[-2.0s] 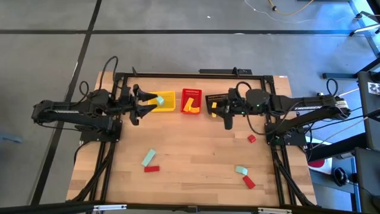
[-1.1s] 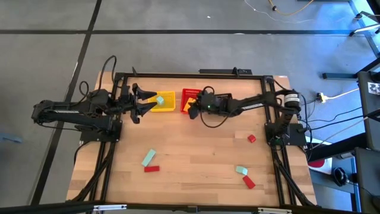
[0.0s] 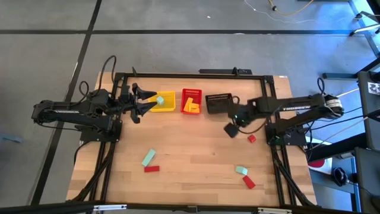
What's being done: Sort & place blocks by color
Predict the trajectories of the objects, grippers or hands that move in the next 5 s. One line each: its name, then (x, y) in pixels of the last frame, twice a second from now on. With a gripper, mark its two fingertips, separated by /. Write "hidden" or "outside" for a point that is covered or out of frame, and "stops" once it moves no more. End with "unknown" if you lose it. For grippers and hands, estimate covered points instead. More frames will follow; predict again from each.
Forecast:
red cube: (252, 139) (252, 139) (254, 140) (255, 141) (225, 115) (221, 101) (224, 100) (221, 102) (220, 105) (218, 108) (218, 108)
robot's right gripper: (228, 130)/(235, 124) (248, 142)/(257, 138) (249, 144)/(257, 139) (250, 142)/(255, 138) (222, 123)/(224, 119) (215, 106)/(216, 102) (221, 104)/(225, 101) (219, 104)/(227, 101) (213, 109)/(217, 104) (215, 114)/(215, 107) (215, 115)/(215, 108)

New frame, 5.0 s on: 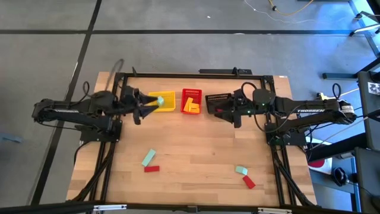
long teal block: (148, 158) (148, 158) (148, 158) (148, 158) (160, 129) (165, 102) (164, 93) (167, 98) (166, 102) stops
robot's left gripper: (158, 98)/(159, 106) (149, 133)/(155, 139) (146, 150)/(153, 156) (148, 154)/(154, 160) (160, 134)/(161, 138) (165, 89)/(167, 93) (168, 88)/(170, 91) (168, 96)/(170, 99) (168, 97)/(172, 102) (181, 89)/(184, 95) (165, 92)/(167, 100)
robot's right gripper: (215, 115)/(215, 108) (215, 116)/(215, 109) (215, 117)/(215, 109) (214, 115)/(215, 107) (214, 114)/(215, 107) (214, 113)/(216, 106) (214, 111)/(216, 104) (214, 110)/(216, 104) (214, 111)/(216, 103) (214, 115)/(215, 107) (226, 142)/(229, 133)

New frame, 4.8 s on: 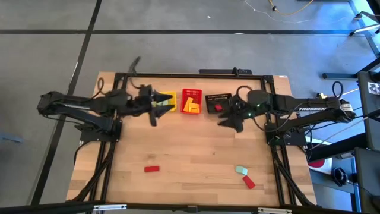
short teal block: (242, 171) hidden hidden (242, 171) hidden hidden (199, 117) (182, 114) (171, 106) hidden (171, 104)
robot's left gripper: (173, 97)/(175, 105) (157, 84)/(160, 93) (156, 84)/(158, 93) (154, 82)/(157, 90) (153, 79)/(156, 87) (157, 87)/(160, 95) (168, 107)/(169, 114) (163, 98)/(164, 107) (148, 87)/(148, 96) (149, 88)/(149, 97) (150, 90)/(151, 99)
robot's right gripper: (218, 125)/(218, 118) (238, 163)/(242, 153) (242, 174)/(248, 164) (241, 176)/(245, 166) (248, 156)/(249, 151) (211, 137)/(212, 134) (196, 120)/(197, 116) (176, 115)/(178, 112) (165, 103)/(168, 101) (163, 103)/(171, 97) (184, 113)/(189, 101)

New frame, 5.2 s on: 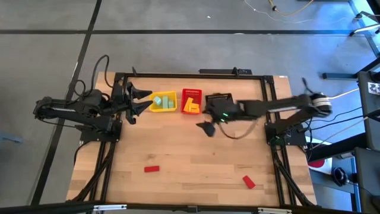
long red block: (152, 169) (152, 169) (152, 169) (152, 169) hidden hidden hidden hidden (186, 106) (188, 108) (192, 111)
robot's left gripper: (152, 92)/(153, 101) (155, 98)/(157, 107) (163, 115)/(162, 123) (153, 160)/(153, 169) (153, 165)/(154, 174) (155, 163)/(155, 167) (173, 119)/(174, 123) (186, 107)/(186, 110) (187, 105)/(187, 108) (194, 111)/(194, 114) (196, 111)/(196, 113)
robot's right gripper: (196, 124)/(202, 113) (203, 123)/(205, 110) (203, 125)/(205, 111) (204, 126)/(206, 111) (205, 127)/(208, 113) (206, 128)/(208, 113) (208, 132)/(211, 119) (205, 127)/(209, 115) (202, 123)/(206, 111) (190, 123)/(193, 112) (190, 120)/(191, 112)

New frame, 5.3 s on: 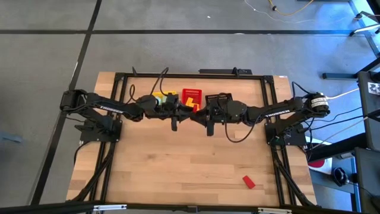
long red block: (194, 112) (207, 110) (219, 105) (219, 92) (220, 97) hidden hidden (220, 105) stops
robot's left gripper: (196, 110)/(196, 113) (190, 108)/(189, 115) (166, 93)/(166, 101) (166, 90)/(166, 98) (166, 90)/(166, 98) (165, 89)/(166, 97) (165, 89)/(166, 97) (166, 92)/(166, 99) (165, 88)/(166, 95) (164, 86)/(166, 93) (163, 85)/(166, 92)
robot's right gripper: (190, 117)/(191, 114) (197, 117)/(197, 114) (219, 110)/(219, 106) (216, 97)/(218, 94) (225, 105)/(228, 102) (222, 107)/(225, 105) (219, 107)/(228, 100) (210, 115)/(216, 105) (227, 148)/(234, 139) (243, 175)/(254, 167) (245, 185)/(257, 177)

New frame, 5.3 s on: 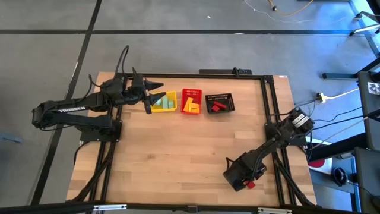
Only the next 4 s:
long red block: (249, 182) (249, 182) hidden (198, 118) (194, 110) (194, 110) (194, 111) (199, 105) hidden
robot's left gripper: (163, 85)/(166, 92) (163, 83)/(166, 91) (163, 84)/(166, 91) (169, 95)/(169, 102) (179, 107)/(179, 114) stops
robot's right gripper: (245, 187)/(257, 180) (250, 187)/(254, 183) (230, 165)/(232, 161) (194, 122)/(195, 118) (191, 113)/(192, 109) (191, 113)/(192, 109) (192, 115)/(192, 111) (193, 113)/(193, 110) (221, 102)/(224, 100)

